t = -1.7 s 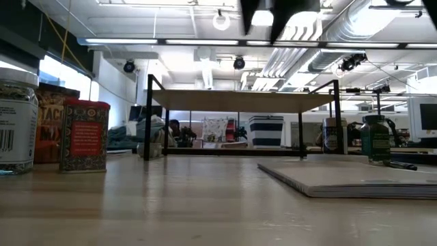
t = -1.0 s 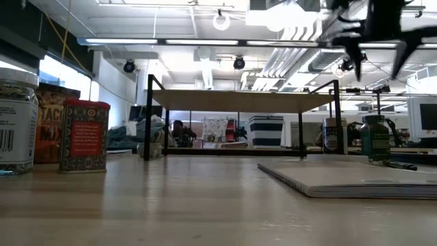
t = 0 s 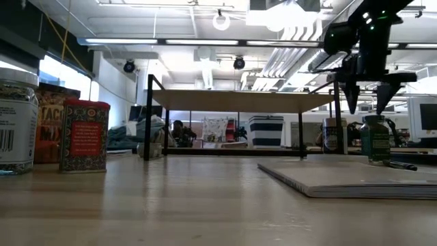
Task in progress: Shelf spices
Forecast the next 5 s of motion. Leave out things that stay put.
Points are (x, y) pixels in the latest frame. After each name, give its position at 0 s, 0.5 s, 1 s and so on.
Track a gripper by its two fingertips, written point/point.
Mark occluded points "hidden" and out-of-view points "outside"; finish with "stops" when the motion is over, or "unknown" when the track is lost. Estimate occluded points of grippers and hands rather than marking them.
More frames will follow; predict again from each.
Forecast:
green oregano jar: (375, 139) (374, 140) (374, 140) (373, 140) (372, 140) (372, 139) (372, 121) (324, 50) hidden hidden (178, 113)
robot's right gripper: (353, 115)/(378, 115) (359, 124)/(383, 122) (367, 147)/(395, 148) (357, 124)/(381, 123) (361, 135)/(374, 136) (372, 138)/(385, 138) (377, 126)/(388, 127) (324, 39)/(332, 49) outside outside/(177, 17) (173, 102)/(190, 111)

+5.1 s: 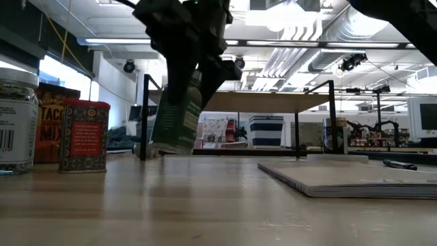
green oregano jar: (178, 113) (184, 124) (182, 128) (182, 128) (177, 128) (165, 128) (146, 128) (135, 128) (132, 128) stops
robot's right gripper: (178, 104)/(195, 112) (182, 112)/(203, 122) (180, 79)/(197, 94) (242, 54)/(247, 62) (221, 130)/(221, 130) (189, 111)/(189, 111) (150, 92)/(150, 92) (118, 80)/(118, 80) (273, 76)/(273, 76) (343, 69)/(343, 69) (336, 92)/(338, 92)

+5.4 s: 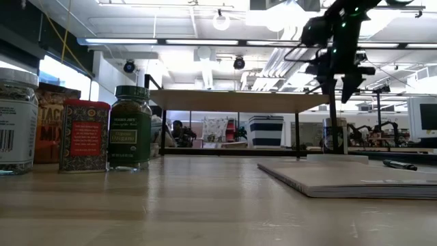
robot's right gripper: (327, 105)/(343, 104) (323, 117)/(342, 116) (320, 120)/(340, 120) (326, 121)/(346, 120) (319, 124)/(340, 125) (318, 119)/(339, 120) (321, 121)/(343, 121) (325, 124)/(347, 123) (322, 128)/(344, 128) (323, 129)/(344, 130) (328, 126)/(347, 126)

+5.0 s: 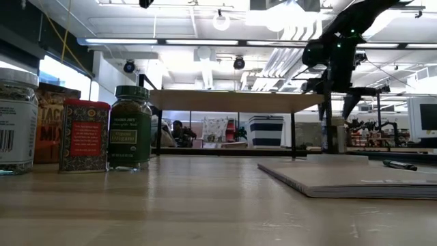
furikake seasoning jar: (333, 137) (352, 132) (318, 64) hidden hidden hidden hidden (146, 121) (140, 120) stops
robot's right gripper: (328, 126)/(347, 126) (340, 115)/(359, 116) (319, 45)/(331, 58) outside outside outside/(185, 14) (158, 66)/(177, 89) (135, 40)/(158, 76) (205, 3)/(216, 27) (316, 62)/(317, 62) (350, 137)/(350, 137)

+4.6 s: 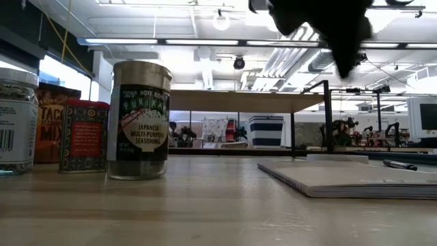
tan notebook: (362, 178) (362, 178) (404, 175) (423, 173) (400, 170) (395, 169) stops
white round lid: (337, 161) (337, 161) (337, 161) (337, 161) (332, 161) (326, 160) stops
robot's right gripper: (344, 82)/(344, 82) (352, 145)/(352, 145) outside outside outside outside (336, 85)/(336, 85) (397, 101)/(397, 101) (396, 145)/(396, 145) (406, 167)/(406, 167) (388, 164)/(388, 164)

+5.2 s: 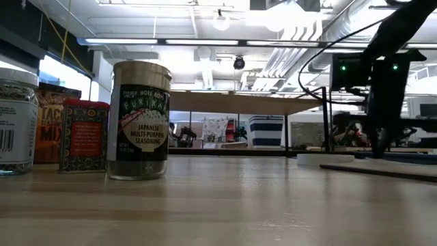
tan notebook: (395, 169) (395, 169) (395, 169) (395, 169) (395, 169) (395, 169) (406, 169) (410, 169) stops
white round lid: (326, 160) (326, 160) (326, 160) (326, 160) (326, 160) (326, 160) (371, 160) (397, 161) (401, 161) stops
robot's left gripper: outside outside outside outside outside outside outside outside outside (150, 19)/(150, 19) (169, 85)/(169, 85)
robot's right gripper: (376, 159)/(376, 159) (350, 120)/(350, 120) (378, 154)/(378, 154) (380, 167)/(380, 167) (363, 137)/(363, 137) (325, 146)/(325, 146) (369, 165)/(369, 165) (367, 129)/(367, 129) (338, 90)/(338, 90) (316, 97)/(316, 97) (310, 99)/(310, 99)

